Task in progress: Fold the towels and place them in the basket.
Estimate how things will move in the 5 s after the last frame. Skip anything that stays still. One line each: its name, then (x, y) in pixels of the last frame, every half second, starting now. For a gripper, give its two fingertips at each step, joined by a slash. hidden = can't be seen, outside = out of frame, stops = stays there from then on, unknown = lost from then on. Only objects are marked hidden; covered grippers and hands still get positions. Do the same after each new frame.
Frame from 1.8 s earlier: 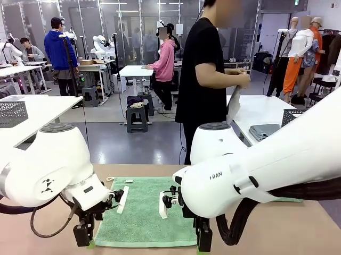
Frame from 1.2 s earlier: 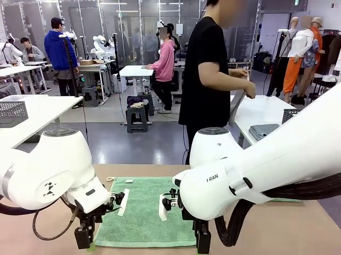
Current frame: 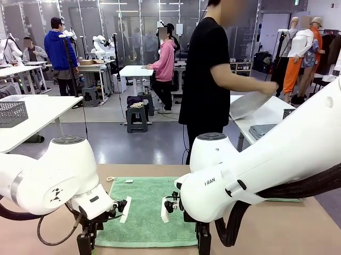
robot's left gripper: outside/(101, 231) outside/(102, 232) outside/(102, 236) (97, 244)/(99, 240) (98, 241)/(99, 239) (99, 240)/(99, 239) (100, 237)/(100, 236) (98, 232)/(99, 231) stops
robot's right gripper: (199, 235)/outside (198, 235)/outside (198, 241)/outside (199, 244)/(200, 250) (199, 245)/(199, 246) (198, 245)/(198, 245) (197, 238)/(197, 238) (200, 236)/(201, 246) (199, 240)/(200, 251) (199, 244)/(199, 246) (198, 243)/(198, 244)

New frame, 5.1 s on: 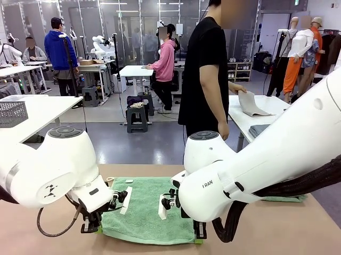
green towel: (150, 210) (150, 209) (151, 200) (149, 198) (148, 197) (149, 196) (150, 194) (150, 192) stops
robot's left gripper: (99, 232)/(99, 231) (99, 225)/(99, 224) (100, 207)/(100, 206) (103, 194)/(103, 193) (102, 192)/(103, 191) (104, 190)/(104, 190) (114, 178)/(114, 177) (111, 173)/(111, 173) (113, 174)/(113, 174) (114, 175)/(114, 172) (114, 171)/(116, 163)
robot's right gripper: (198, 243)/(198, 244) (196, 235)/(196, 236) (193, 211)/(194, 212) (191, 199)/(191, 200) (190, 195)/(190, 195) (190, 193)/(190, 194) (189, 184)/(189, 185) (188, 179)/(188, 180) (189, 179)/(189, 180) (189, 178)/(189, 181) (188, 170)/(187, 180)

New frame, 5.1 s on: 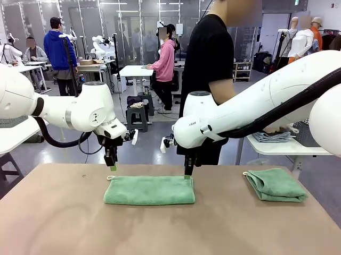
robot's left gripper: (113, 169)/(115, 160) (100, 155)/(103, 146) (81, 154)/(86, 145) (68, 161)/(78, 149) (67, 161)/(75, 150) stops
robot's right gripper: (188, 167)/(187, 178) (191, 157)/(183, 166) (193, 161)/(183, 170) (194, 159)/(180, 169) (196, 167)/(172, 171) (201, 176)/(175, 176) (201, 176)/(175, 176) (204, 176)/(178, 176) (204, 181)/(180, 180) (202, 186)/(179, 185) (200, 189)/(178, 187)

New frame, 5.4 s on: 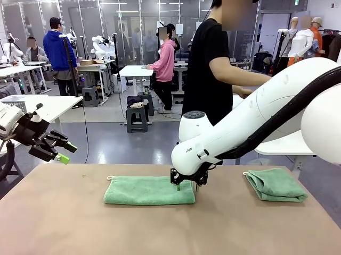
green towel: (150, 190) (150, 190) (150, 190) (154, 190) (170, 190) (171, 189) (172, 188) (165, 188) (158, 189) stops
robot's right gripper: (197, 191)/(179, 189) (192, 191)/(181, 190) (186, 190)/(183, 190) (186, 190)/(184, 189) (205, 188)/(204, 188) (211, 182)/(210, 182) (197, 169)/(195, 169) (167, 175)/(165, 175) (153, 180)/(152, 180) (154, 183)/(143, 182) (160, 176)/(139, 174)

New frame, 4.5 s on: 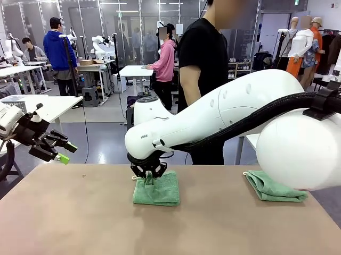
robot's right gripper: (154, 183)/(143, 182) (160, 176)/(139, 174) (189, 169)/(166, 167) (191, 171)/(169, 168) (191, 171)/(169, 168) (191, 171)/(169, 168) (189, 178)/(167, 176) (186, 185)/(165, 181) (187, 189)/(166, 185) (184, 191)/(168, 188) (175, 190)/(171, 189)

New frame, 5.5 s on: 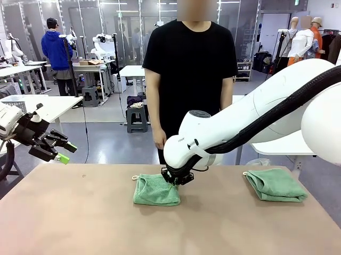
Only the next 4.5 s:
green towel: (157, 190) (157, 190) (165, 186) (209, 168) (239, 160) (254, 155) (257, 155) (259, 155) (261, 155) (266, 156)
robot's right gripper: (173, 189)/(171, 189) (173, 189)/(171, 189) (177, 180)/(176, 179) (209, 155)/(207, 154) (242, 144)/(240, 144) (258, 139)/(257, 139) (260, 138)/(259, 138) (260, 138)/(259, 138) (262, 142)/(261, 142) (270, 142)/(268, 142)

